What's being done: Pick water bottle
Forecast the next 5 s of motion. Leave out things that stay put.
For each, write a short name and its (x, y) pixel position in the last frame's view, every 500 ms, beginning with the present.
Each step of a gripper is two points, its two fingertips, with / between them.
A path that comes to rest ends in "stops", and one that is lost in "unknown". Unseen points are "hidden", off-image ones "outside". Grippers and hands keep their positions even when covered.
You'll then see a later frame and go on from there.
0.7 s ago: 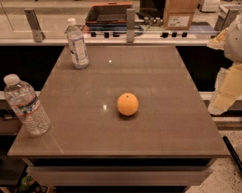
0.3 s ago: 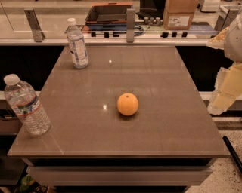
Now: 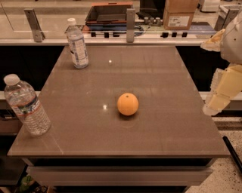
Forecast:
robot gripper: (202, 46)/(207, 112) (186, 51)/(194, 116) (171, 57)/(181, 123) (159, 62)/(167, 128) (154, 67)/(151, 130) (152, 67)/(149, 129) (143, 67)/(136, 128) (126, 66)/(118, 126) (112, 70)/(101, 130) (97, 75)/(84, 136) (81, 74)/(65, 139)

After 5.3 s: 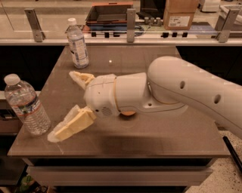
clear water bottle with red-trimmed label: (27, 106) (27, 106) (27, 106) (27, 106) (27, 106) (24, 107) (23, 107) (22, 108) (23, 104) (29, 89) (36, 74)
robot gripper: (70, 73)/(51, 138) (57, 72)/(35, 134) (48, 72)/(24, 131) (41, 74)/(16, 130) (34, 78)/(11, 128) (26, 87)/(10, 118) (23, 90)/(10, 113) (22, 90)/(8, 114) (23, 86)/(10, 111) (30, 71)/(17, 96) (37, 56)/(24, 80)

